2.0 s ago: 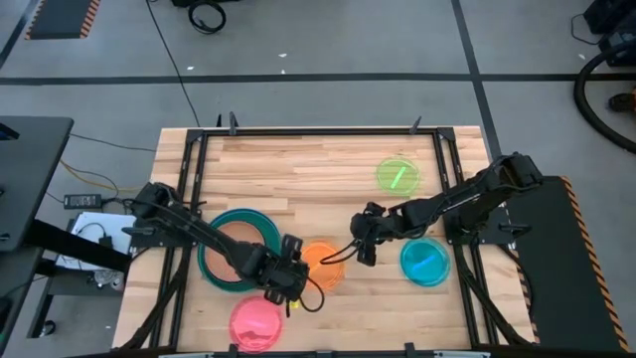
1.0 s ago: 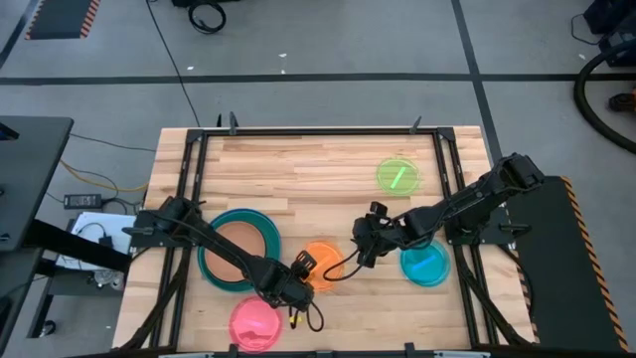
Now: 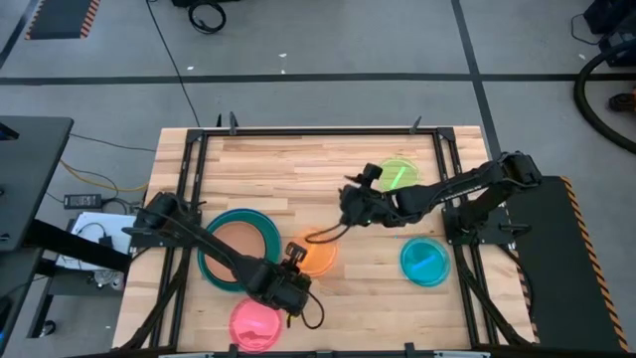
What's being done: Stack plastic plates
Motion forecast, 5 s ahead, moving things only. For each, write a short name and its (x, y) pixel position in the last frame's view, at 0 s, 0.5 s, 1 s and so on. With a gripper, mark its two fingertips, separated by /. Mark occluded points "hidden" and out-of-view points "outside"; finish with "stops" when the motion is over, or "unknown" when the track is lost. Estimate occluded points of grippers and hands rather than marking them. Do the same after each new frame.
orange plastic plate: (312, 252) (271, 247) (255, 248) (239, 249) stops
pink plastic plate: (255, 324) (255, 324) (255, 324) (255, 324) (255, 324) (255, 324) (255, 324) (255, 324) (260, 322) (265, 319) (271, 316)
robot's left gripper: (297, 273)/(297, 273) (263, 271)/(263, 272) (238, 271)/(238, 272) (228, 272)/(228, 273) (231, 264)/(232, 274) (235, 269)/(237, 279) (264, 306)/(263, 318) (257, 331)/(256, 343) (226, 342)/(226, 353) (223, 341)/(222, 347) (252, 316)/(251, 320)
robot's right gripper: (339, 189)/(345, 176) (326, 183)/(331, 170) (321, 192)/(325, 179) (321, 196)/(324, 183) (323, 196)/(326, 183) (323, 198)/(326, 184) (324, 192)/(328, 179) (323, 191)/(328, 178) (318, 177)/(324, 164) (316, 173)/(321, 160) (319, 186)/(323, 173)

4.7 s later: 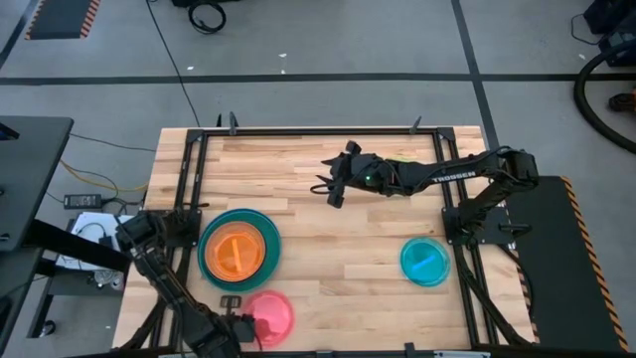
pink plastic plate: (267, 318) (273, 314) (279, 310) (282, 304) (285, 298) (279, 281) (260, 266) (240, 251) (236, 248) stops
robot's left gripper: (236, 333)/(235, 338) (255, 311)/(254, 315) (256, 313)/(251, 320) (261, 313)/(253, 321) (262, 313)/(261, 313) (276, 303)/(276, 304) (263, 287)/(263, 287) (232, 277)/(232, 277) (228, 270)/(228, 272) (234, 266)/(233, 277) (258, 245)/(259, 255)
robot's right gripper: (316, 176)/(321, 163) (325, 193)/(328, 180) (334, 203)/(339, 190) (335, 207)/(340, 194) (333, 204)/(338, 191) (329, 198)/(334, 185) (326, 192)/(331, 179) (324, 190)/(329, 177) (323, 191)/(327, 178) (330, 200)/(334, 187) (359, 200)/(364, 188)

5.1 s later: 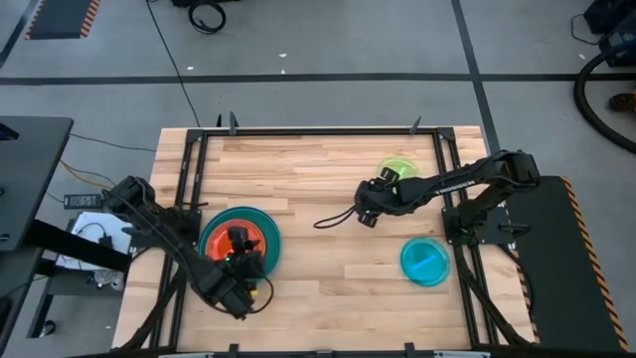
light green translucent plate: (397, 176) (397, 176) (396, 175) (389, 178) (340, 206) (326, 222) (324, 234) (323, 235) (318, 238) (312, 241) (306, 244)
robot's left gripper: (260, 242)/(261, 252) (264, 236)/(264, 246) (263, 238)/(263, 248) (267, 247)/(267, 257) (275, 247)/(274, 259) (302, 234)/(300, 250) (317, 230)/(312, 246) (316, 236)/(312, 244) (315, 239)/(313, 241) (315, 240)/(314, 241) (302, 249)/(302, 250)
robot's right gripper: (364, 199)/(370, 188) (386, 197)/(391, 187) (394, 197)/(397, 192) (386, 196)/(386, 196) (350, 224)/(350, 223) (340, 241)/(340, 240) (338, 251)/(338, 251) (336, 252)/(336, 252) (333, 253)/(333, 252) (334, 253)/(333, 249) (338, 245)/(335, 230)

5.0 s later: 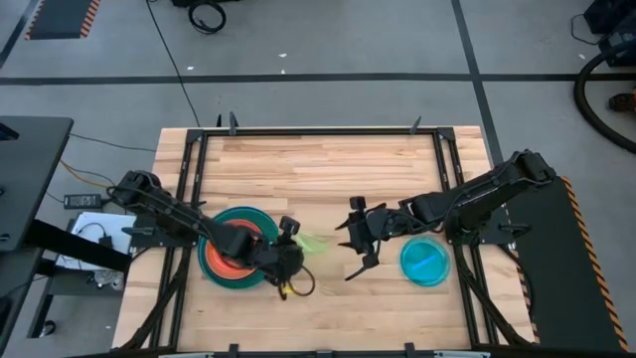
light green translucent plate: (306, 244) (268, 252) (240, 255) (228, 251) (230, 241) (233, 239) stops
blue translucent plate: (424, 262) (424, 262) (424, 262) (424, 262) (424, 262) (424, 262) (424, 262) (424, 262) (424, 262) (420, 261) (403, 261)
robot's left gripper: (302, 249)/(302, 250) (269, 264)/(269, 265) (234, 261)/(234, 262) (227, 257)/(228, 258) (229, 247)/(229, 249) (241, 263)/(242, 275) (236, 244)/(238, 256) (274, 253)/(274, 265) (281, 244)/(278, 255) stops
robot's right gripper: (338, 245)/(335, 230) (334, 227)/(332, 214) (331, 222)/(329, 209) (334, 227)/(332, 214) (336, 230)/(336, 217) (338, 238)/(338, 225) (339, 239)/(339, 226) (369, 242)/(372, 230) (406, 260)/(411, 250) (402, 264)/(409, 255) (360, 255)/(362, 245)

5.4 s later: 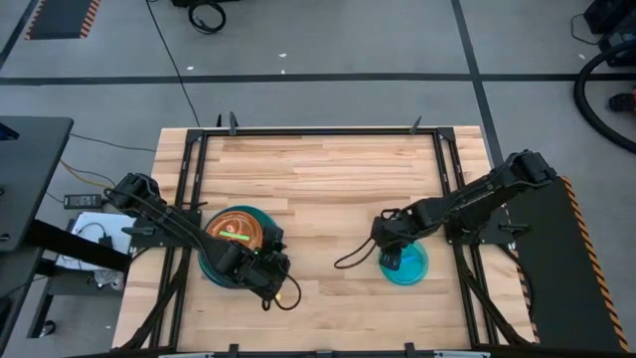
blue translucent plate: (403, 261) (403, 261) (403, 261) (402, 260) (392, 257) (368, 249) (357, 244) (351, 245) (347, 246) stops
robot's left gripper: (286, 247)/(283, 259) (291, 252)/(286, 263) (292, 248)/(287, 258) (288, 246)/(283, 256) (288, 261)/(282, 271) (309, 259)/(304, 269) (332, 258)/(324, 264) (340, 245)/(330, 247) stops
robot's right gripper: (383, 253)/(385, 244) (414, 251)/(417, 243) (415, 246)/(418, 239) (409, 244)/(411, 239) (403, 240)/(403, 240) (379, 229)/(379, 229) (370, 225)/(370, 225) (361, 228)/(361, 228) (359, 228)/(359, 227) (359, 231)/(360, 228) (351, 227)/(352, 221)

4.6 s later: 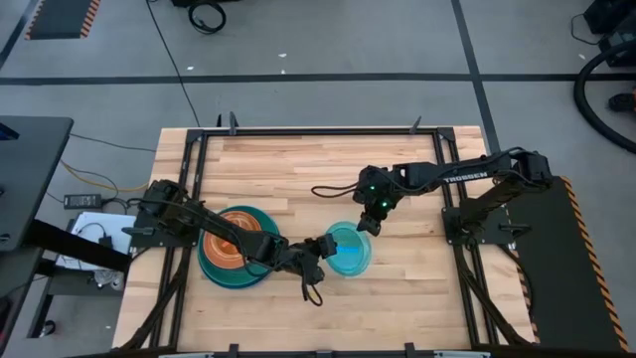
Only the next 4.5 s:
blue translucent plate: (347, 249) (344, 245) (320, 251) (296, 257) (263, 256) (231, 245) (229, 235) stops
robot's left gripper: (337, 244)/(335, 245) (334, 245)/(332, 246) (318, 255)/(317, 256) (286, 261)/(286, 263) (253, 261)/(253, 263) (223, 255)/(224, 258) (224, 237)/(225, 242) (232, 246)/(235, 261) (234, 244)/(239, 260) (238, 233)/(244, 245)
robot's right gripper: (357, 231)/(359, 228) (350, 223)/(351, 217) (350, 197)/(352, 189) (340, 184)/(342, 176) (337, 179)/(339, 170) (338, 183)/(341, 175) (339, 190)/(341, 182) (339, 194)/(341, 186) (339, 196)/(340, 188) (339, 205)/(339, 197)

